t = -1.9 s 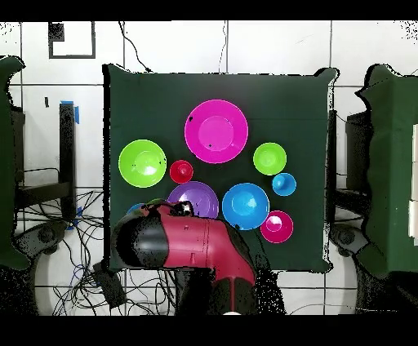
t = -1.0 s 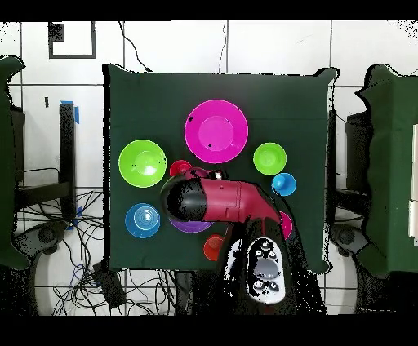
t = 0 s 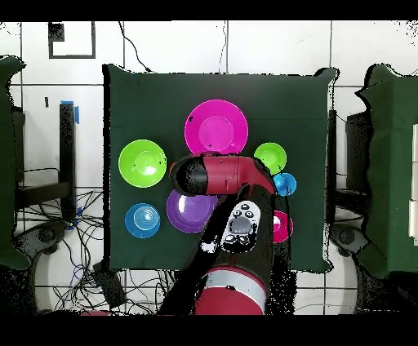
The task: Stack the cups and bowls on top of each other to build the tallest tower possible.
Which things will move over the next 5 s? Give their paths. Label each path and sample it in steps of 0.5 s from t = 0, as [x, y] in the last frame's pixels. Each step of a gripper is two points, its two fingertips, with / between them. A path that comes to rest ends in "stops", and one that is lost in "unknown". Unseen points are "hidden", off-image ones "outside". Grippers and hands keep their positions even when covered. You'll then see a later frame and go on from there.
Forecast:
gripper: [223, 160]/[235, 158] [226, 163]/[238, 161] [226, 164]/[239, 164] [226, 163]/[239, 164] [224, 162]/[237, 164] [223, 162]/[236, 164] [218, 160]/[231, 163] [213, 163]/[226, 167] [205, 163]/[218, 167] [184, 156]/[197, 161] [171, 155]/[184, 161]

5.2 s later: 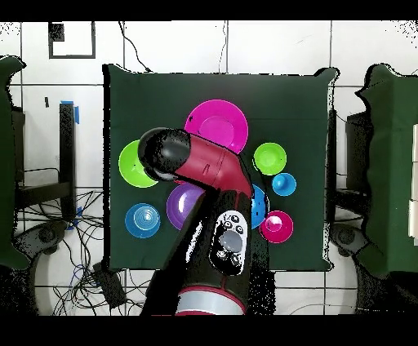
gripper: [169, 154]/[182, 160] [173, 146]/[186, 152] [173, 144]/[186, 149] [171, 146]/[183, 151] [171, 147]/[183, 153] [170, 152]/[182, 158] [172, 157]/[184, 162] [173, 162]/[184, 168] [175, 162]/[186, 168] [177, 161]/[188, 167] [175, 165]/[186, 171]

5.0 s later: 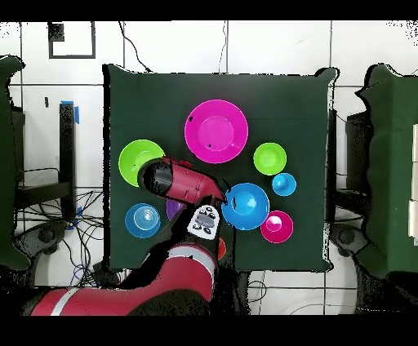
small red cup: [182, 172] [183, 172] [183, 172] [183, 172] [183, 172] [183, 172] [182, 167] [181, 157] [178, 150] stops
gripper: [176, 164]/[186, 170] [172, 166]/[182, 172] [172, 166]/[182, 172] [172, 164]/[183, 170] [174, 160]/[184, 165] [174, 159]/[184, 165] [170, 156]/[180, 161] [164, 147]/[175, 152] [164, 142]/[174, 147] [165, 141]/[175, 147] [167, 137]/[177, 143]

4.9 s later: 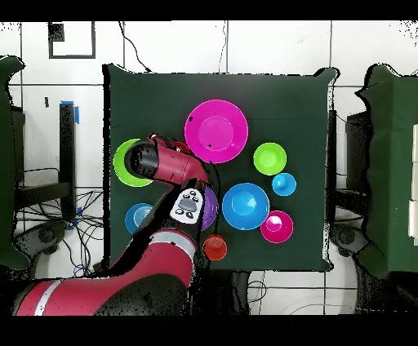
small red cup: [178, 152] [176, 146] [176, 143] [176, 143] [176, 143] [176, 143] [176, 143] [175, 138] [172, 134] [170, 131] [171, 129]
gripper: [167, 138]/[177, 144] [169, 133]/[179, 139] [171, 130]/[182, 136] [171, 130]/[181, 136] [171, 130]/[181, 136] [171, 130]/[181, 137] [167, 131]/[178, 138] [160, 129]/[170, 135] [151, 127]/[162, 132] [150, 126]/[161, 131] [157, 124]/[167, 130]

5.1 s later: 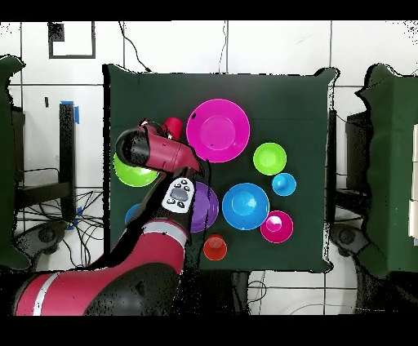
small red cup: [172, 129] [174, 126] [177, 123] [177, 123] [177, 122] [177, 119] [176, 114] stops
gripper: [158, 124]/[169, 130] [165, 119]/[176, 125] [169, 115]/[180, 122] [169, 115]/[180, 122] [169, 115]/[180, 121] [169, 111]/[180, 118] [169, 109]/[180, 115] [172, 109]/[183, 115] [173, 108]/[185, 114] [171, 103]/[183, 110] [168, 98]/[181, 106]

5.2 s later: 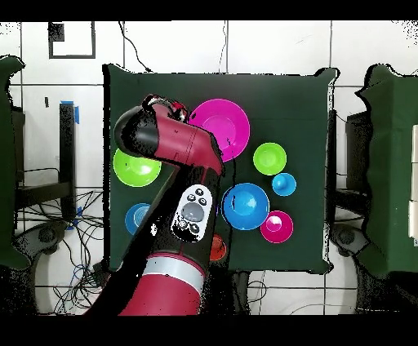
gripper: [168, 100]/[181, 107] [171, 102]/[184, 109] [174, 105]/[187, 111] [181, 107]/[194, 113] [188, 108]/[201, 114] [190, 108]/[202, 114] [188, 111]/[200, 116] [183, 119]/[195, 124] [174, 128]/[186, 132] [177, 136]/[189, 140] [186, 145]/[197, 148]

